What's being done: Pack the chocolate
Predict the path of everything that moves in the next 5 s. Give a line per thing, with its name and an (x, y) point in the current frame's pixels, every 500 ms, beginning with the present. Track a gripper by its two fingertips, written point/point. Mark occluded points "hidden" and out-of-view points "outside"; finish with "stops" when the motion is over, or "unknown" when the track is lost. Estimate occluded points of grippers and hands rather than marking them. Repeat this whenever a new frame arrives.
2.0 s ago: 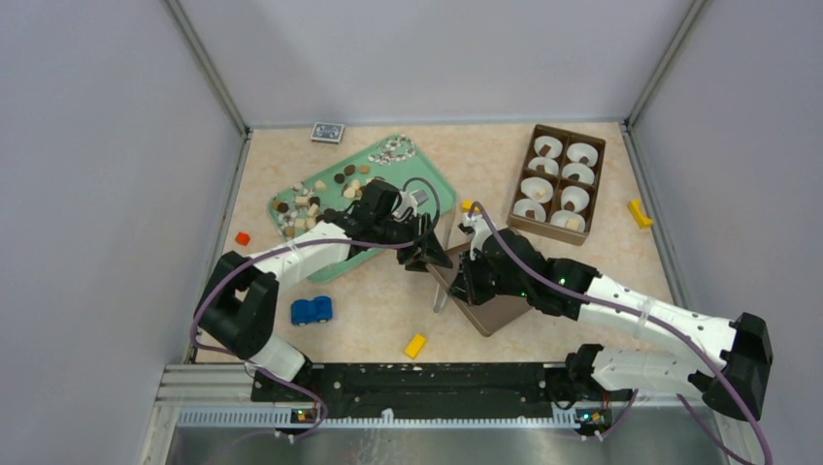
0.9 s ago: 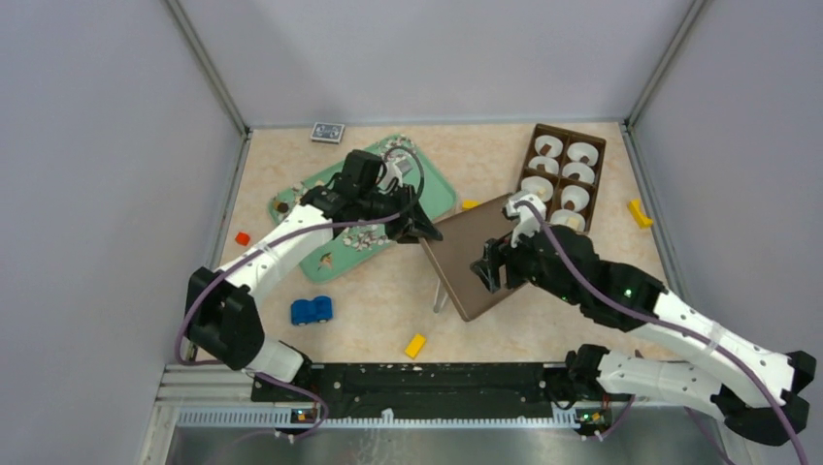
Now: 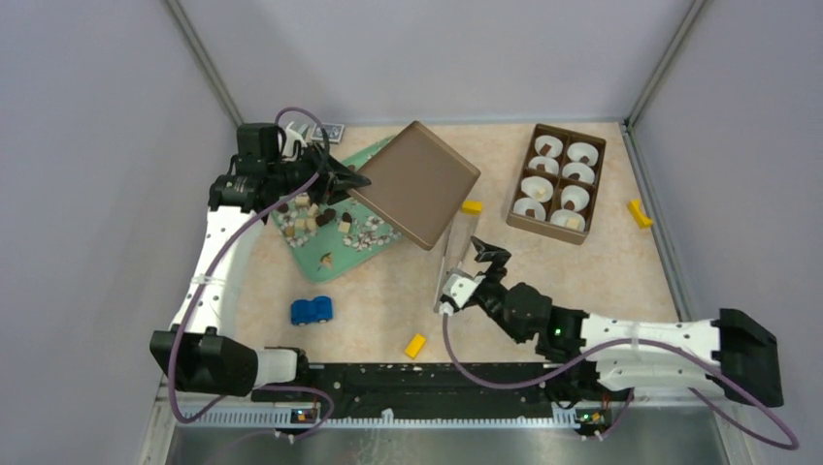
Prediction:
brown box lid: (415, 184) (416, 190) (417, 195) (418, 195) (415, 194) (418, 141) (499, 136) (570, 110) (623, 75) (623, 86) (618, 96)
robot's left gripper: (365, 185)/(368, 180) (365, 192)/(368, 186) (366, 196)/(368, 191) (365, 196)/(368, 191) (361, 205)/(373, 176) (335, 176)/(353, 151) (374, 189)/(398, 181) (446, 223)/(474, 225) (481, 211)/(510, 212) (496, 201)/(522, 201) (495, 208)/(520, 212)
robot's right gripper: (449, 269)/(471, 236) (436, 247)/(455, 225) (437, 223)/(451, 209) (436, 219)/(439, 217) (436, 222)/(439, 219) (454, 173)/(458, 170) (540, 113)/(543, 113) (580, 124)/(582, 126) (638, 92)/(642, 94) (631, 109)/(635, 111) (632, 110)/(636, 111)

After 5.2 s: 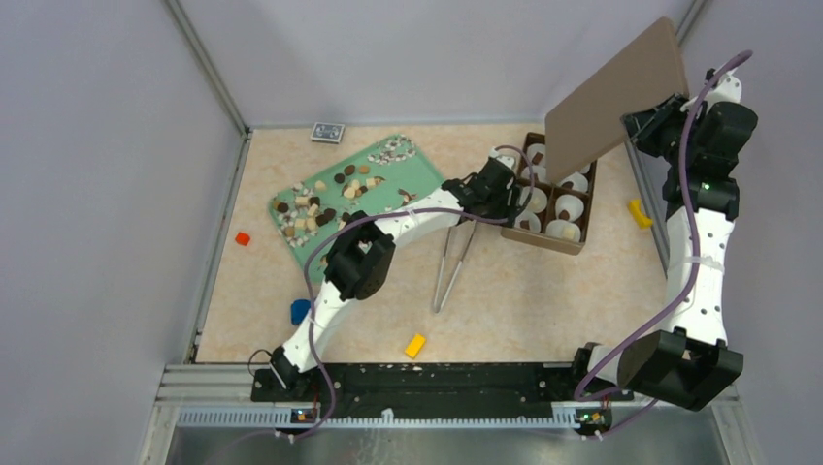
brown box lid: (616, 100) (585, 122) (565, 132) (530, 154) (500, 174) (492, 180) (486, 182) (484, 188) (484, 183) (486, 179) (503, 182)
brown chocolate box with white paper cups: (550, 193) (535, 208) (529, 215) stops
metal tongs: (451, 262) (442, 265) (428, 270) stops
robot's left gripper: (488, 217)/(513, 222) (459, 228)/(485, 238) (453, 214)/(483, 228) (399, 179)/(427, 186) (425, 164)/(441, 168) (443, 183)/(448, 183) (453, 180)/(454, 180) (458, 177)/(459, 175) (459, 167)/(458, 165) (463, 165)/(462, 162) (476, 172)/(475, 167)
robot's right gripper: (626, 117)/(630, 119) (605, 129)/(609, 130) (593, 135)/(596, 137) (561, 151)/(562, 152) (531, 174)/(531, 174) (529, 175)/(528, 175) (526, 173)/(526, 174) (523, 184)/(523, 188) (528, 174)/(528, 179) (530, 177)/(528, 180) (535, 181)/(534, 182)

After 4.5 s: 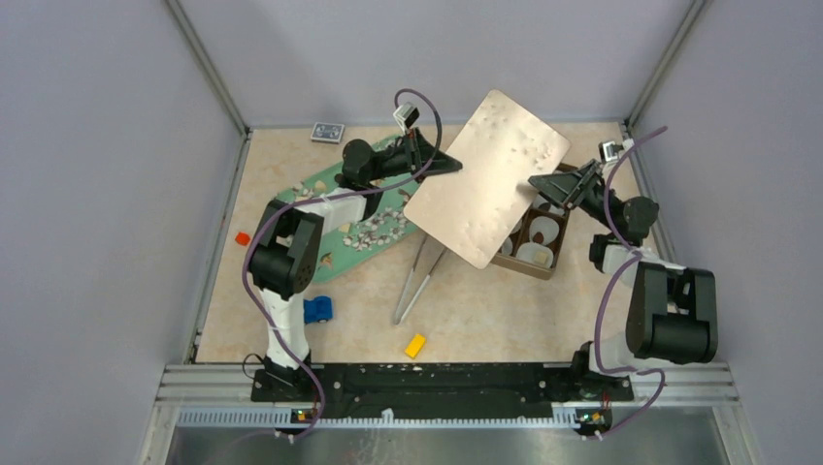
brown box lid: (486, 179) (503, 182) (512, 195) (520, 193) (524, 198) (525, 206) (527, 205) stops
robot's left gripper: (463, 165)/(462, 163) (475, 171)/(474, 166) (487, 187)/(493, 175) (486, 194)/(498, 183) (486, 206)/(500, 194) (484, 210)/(500, 199) (480, 212)/(499, 202) (470, 213)/(493, 207) (468, 218)/(491, 215) (476, 220)/(501, 220) (483, 211)/(508, 213)
robot's right gripper: (530, 177)/(528, 180) (534, 180)/(533, 182) (544, 184)/(543, 186) (545, 177)/(544, 179) (546, 181)/(547, 183) (550, 189)/(550, 192) (550, 191)/(551, 194) (556, 185)/(556, 187) (557, 191)/(557, 193) (560, 194)/(564, 203) (569, 193)/(583, 208)

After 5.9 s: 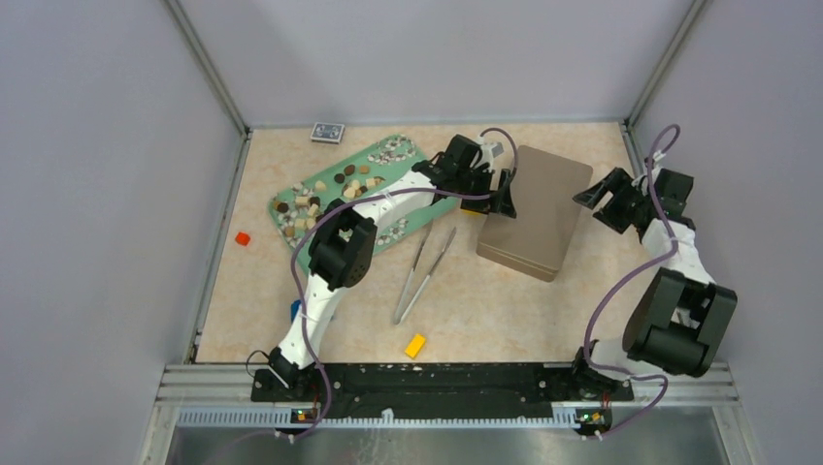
robot's left gripper: (491, 212)/(516, 215) (492, 213)/(517, 216) (492, 214)/(517, 217) (484, 190)/(512, 195) (427, 187)/(459, 190) (394, 221)/(427, 223) (382, 223)/(416, 225) (378, 229)/(413, 230) (363, 227)/(399, 228) (356, 234)/(392, 233) (355, 234)/(391, 234)
robot's right gripper: (575, 198)/(592, 213) (535, 228)/(554, 240) (544, 228)/(565, 244) (549, 172)/(575, 191) (525, 142)/(549, 159) (524, 138)/(548, 156) (546, 137)/(569, 156) (556, 143)/(581, 164) (498, 131)/(524, 145) (501, 144)/(528, 157) (512, 216)/(540, 229)

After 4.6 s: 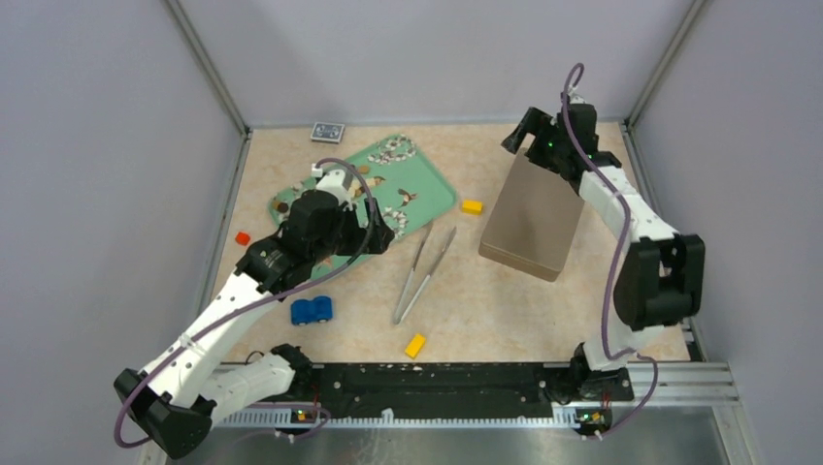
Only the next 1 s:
robot's left gripper: (356, 233)/(392, 233) (356, 234)/(392, 234) (348, 211)/(387, 209)
robot's right gripper: (503, 144)/(531, 157) (513, 217)/(542, 230) (569, 139)/(610, 155)

